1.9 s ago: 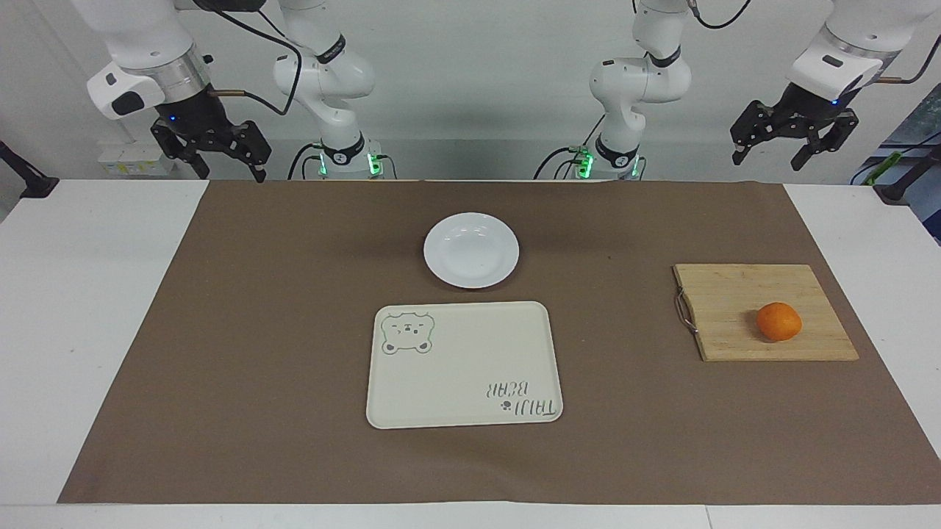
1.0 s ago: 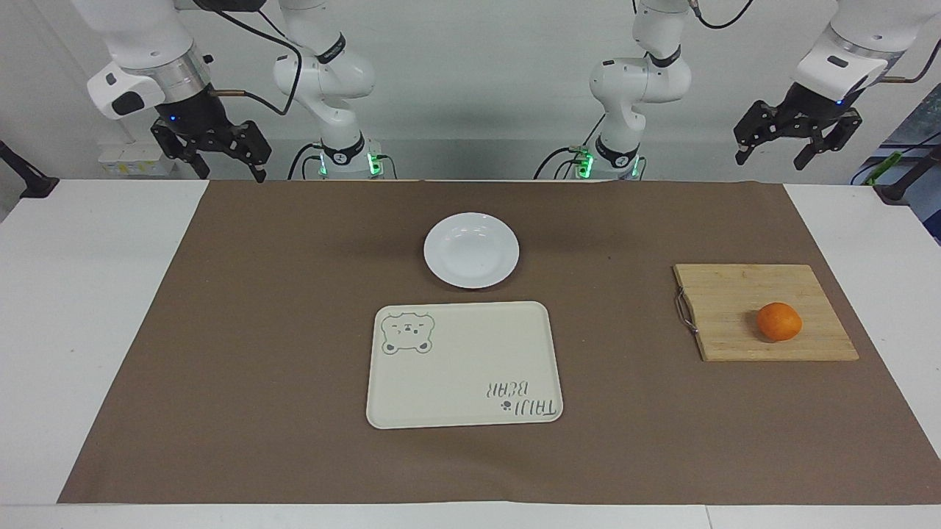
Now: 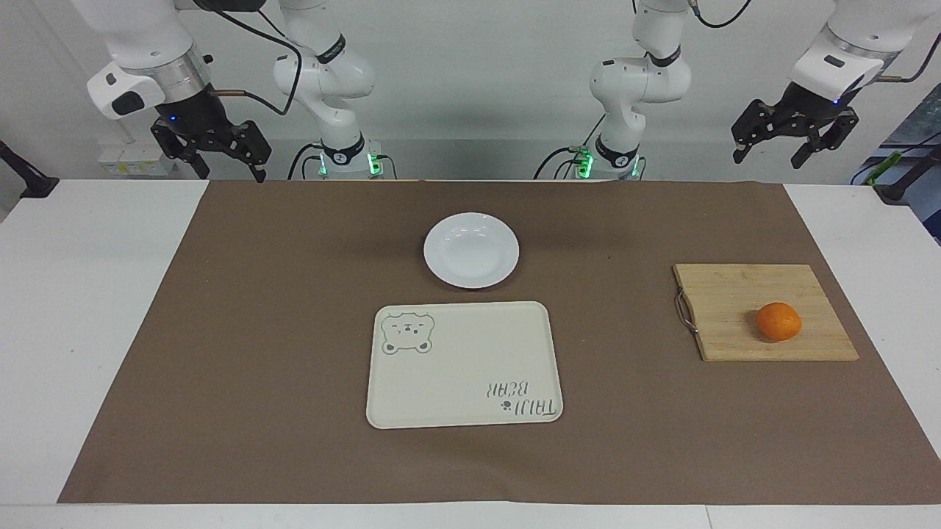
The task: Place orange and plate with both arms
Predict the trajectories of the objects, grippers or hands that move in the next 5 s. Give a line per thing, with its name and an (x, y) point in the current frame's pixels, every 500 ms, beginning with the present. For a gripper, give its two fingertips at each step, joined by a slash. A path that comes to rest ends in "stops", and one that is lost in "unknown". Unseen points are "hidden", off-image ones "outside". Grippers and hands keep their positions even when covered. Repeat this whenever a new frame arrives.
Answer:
orange: (778, 322) (778, 322) (778, 322) (778, 322) (778, 322) (781, 322) (786, 323) (773, 310) (716, 280) (608, 254) (511, 247)
right gripper: (737, 162)/(795, 168) (736, 165)/(794, 170) (763, 201)/(823, 206) (785, 260)/(842, 268) (776, 294)/(827, 302) (765, 313)/(813, 316) (763, 325)/(810, 323) (749, 309)/(798, 310) (691, 277)/(741, 281) (588, 251)/(630, 255) (492, 245)/(529, 249)

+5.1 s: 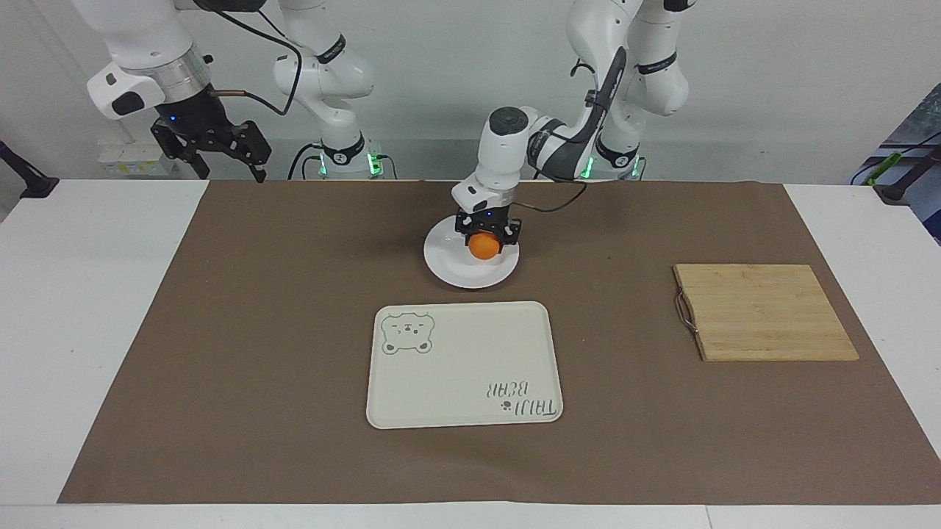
orange: (484, 245) (476, 250) (469, 254) (461, 254) stops
left gripper: (204, 178)/(260, 181) (204, 178)/(260, 181) (204, 178)/(260, 181) (204, 178)/(260, 181) (204, 178)/(260, 181) (217, 177)/(272, 180) (257, 184)/(311, 187) (305, 205)/(358, 208) (336, 226)/(386, 228) (363, 243)/(407, 243) (386, 250)/(424, 244)
right gripper: (466, 244)/(501, 247) (458, 248)/(494, 252) (457, 249)/(499, 256) (573, 259)/(625, 265) (643, 248)/(699, 255) (729, 218)/(791, 226) (753, 202)/(816, 210) (754, 198)/(817, 207) (756, 189)/(820, 200) stops

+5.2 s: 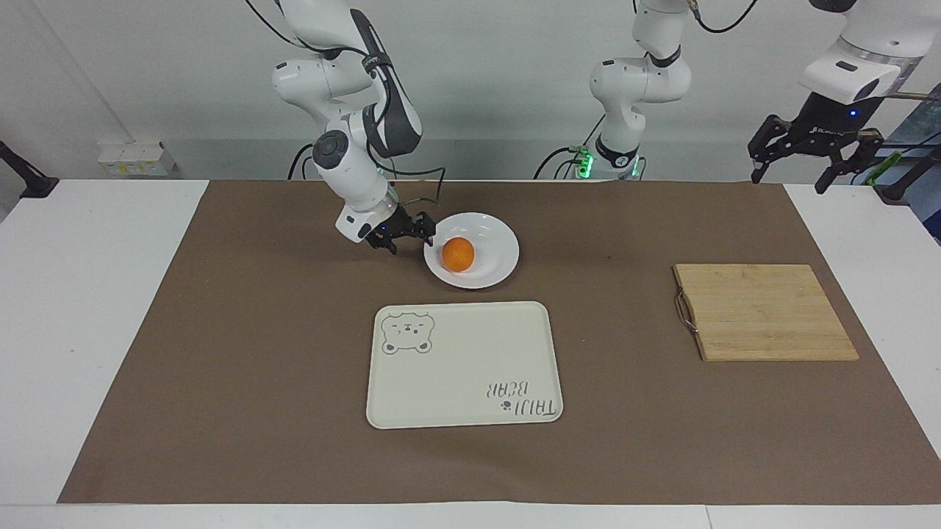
orange: (457, 254) (457, 254) (457, 254) (457, 254) (454, 253) (448, 251) (448, 245) (468, 236) (446, 232) (435, 297) (453, 323)
white plate: (470, 250) (470, 250) (470, 250) (470, 250) (468, 249) (462, 246) (454, 240) (451, 238) (446, 253) (448, 319) (461, 347)
left gripper: (396, 253)/(431, 244) (408, 257)/(438, 247) (425, 255)/(443, 249) (430, 253)/(444, 247) (431, 250)/(441, 246) (426, 248)/(434, 243) (417, 240)/(424, 236) (414, 238)/(419, 234) (407, 252)/(413, 249) (408, 310)/(416, 307) (422, 335)/(429, 332)

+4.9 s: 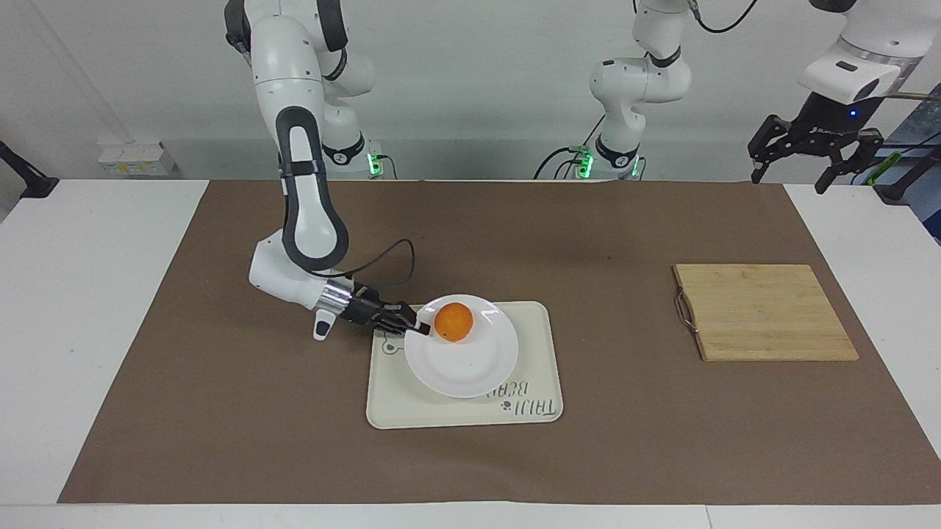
left gripper: (422, 334)/(429, 331) (419, 340)/(428, 336) (407, 341)/(426, 331) (367, 316)/(394, 309) (295, 280)/(334, 276) (224, 245)/(276, 242) (196, 205)/(257, 202) (188, 176)/(250, 175) (191, 176)/(252, 175) (200, 175)/(259, 176) (200, 175)/(259, 176)

